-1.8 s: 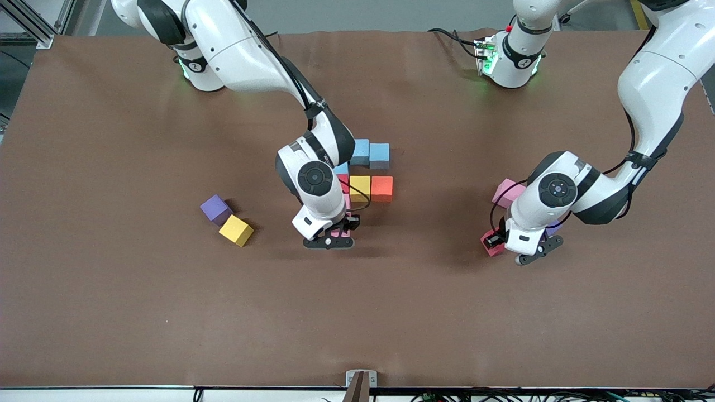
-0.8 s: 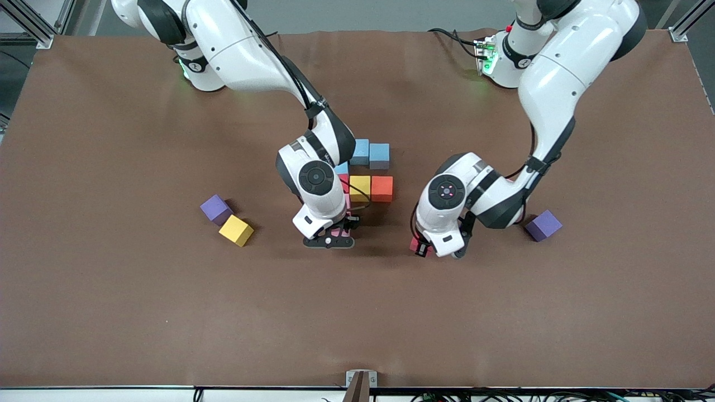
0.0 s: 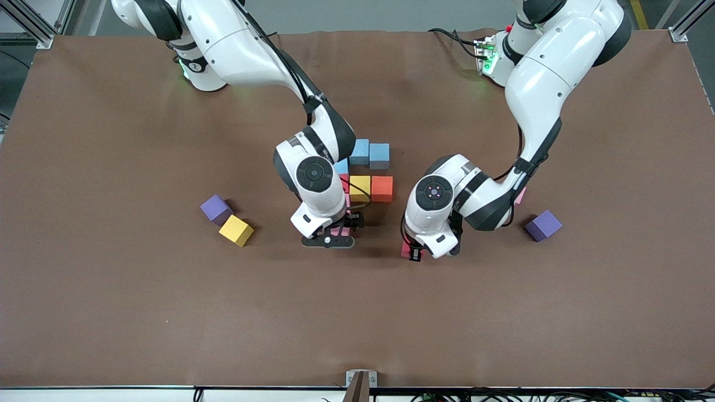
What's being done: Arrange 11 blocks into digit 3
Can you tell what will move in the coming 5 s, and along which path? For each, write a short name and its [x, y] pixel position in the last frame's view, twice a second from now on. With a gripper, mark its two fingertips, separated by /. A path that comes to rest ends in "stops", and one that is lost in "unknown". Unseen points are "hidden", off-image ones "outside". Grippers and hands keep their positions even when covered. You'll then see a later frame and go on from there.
red block: [412, 248] [388, 243] [371, 235] [363, 232] stops
robot's left gripper: [413, 254]/[415, 237] [390, 249]/[390, 232] [369, 241]/[368, 224] [364, 241]/[363, 224] [360, 238]/[360, 222] [360, 241]/[359, 216] [361, 241]/[360, 212] [404, 232]/[408, 201] [500, 225]/[514, 196] [537, 221]/[557, 201] [541, 226]/[562, 207]
robot's right gripper: [322, 228]/[353, 228] [284, 226]/[317, 230] [211, 214]/[246, 222] [177, 214]/[213, 220] [133, 214]/[170, 218] [102, 209]/[142, 211] [64, 202]/[107, 205] [40, 199]/[88, 202] [37, 191]/[85, 194] [45, 183]/[92, 185] [42, 184]/[88, 185]

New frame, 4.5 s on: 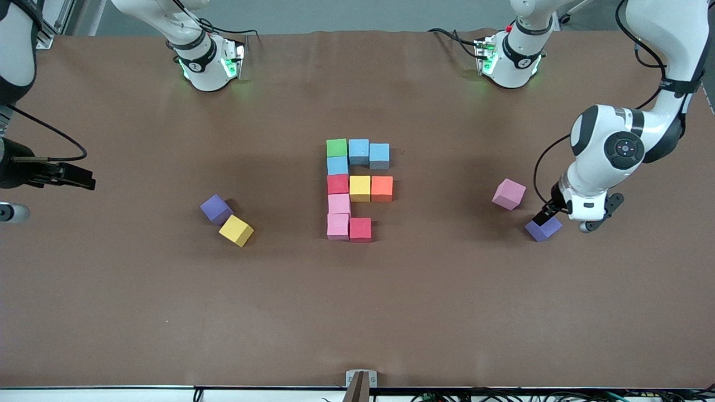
purple block: [543, 226] [543, 226] [543, 226] [545, 227] [532, 237] [481, 244] [433, 242] [402, 237] [392, 234] [386, 232] [382, 231]
robot's left gripper: [538, 221]/[558, 201] [541, 226]/[562, 208] [536, 229]/[558, 212] [538, 230]/[557, 216] [536, 244]/[547, 231] [479, 254]/[484, 235] [422, 247]/[421, 228] [402, 244]/[399, 225] [392, 241]/[389, 223] [386, 240]/[383, 222] [381, 240]/[379, 222]
robot's right gripper: [45, 183]/[91, 185] [42, 184]/[88, 185] [36, 182]/[82, 183] [33, 181]/[79, 182] [32, 153]/[78, 154] [36, 136]/[82, 137] [32, 127]/[79, 127] [31, 126]/[78, 125] stops

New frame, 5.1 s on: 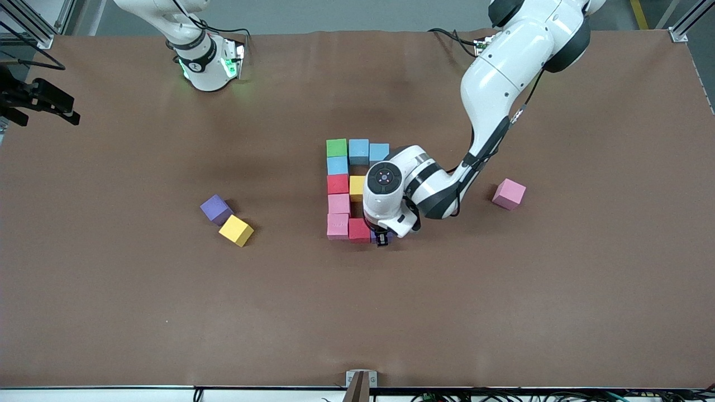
robot's left gripper: [380, 240]/[378, 222] [378, 240]/[376, 222] [375, 248]/[372, 220] [375, 248]/[372, 219] [383, 246]/[390, 215] [439, 245]/[465, 225] [508, 235]/[544, 229] [577, 188]/[618, 187] [627, 150]/[677, 149] [641, 149]/[692, 149] [641, 151]/[693, 151]

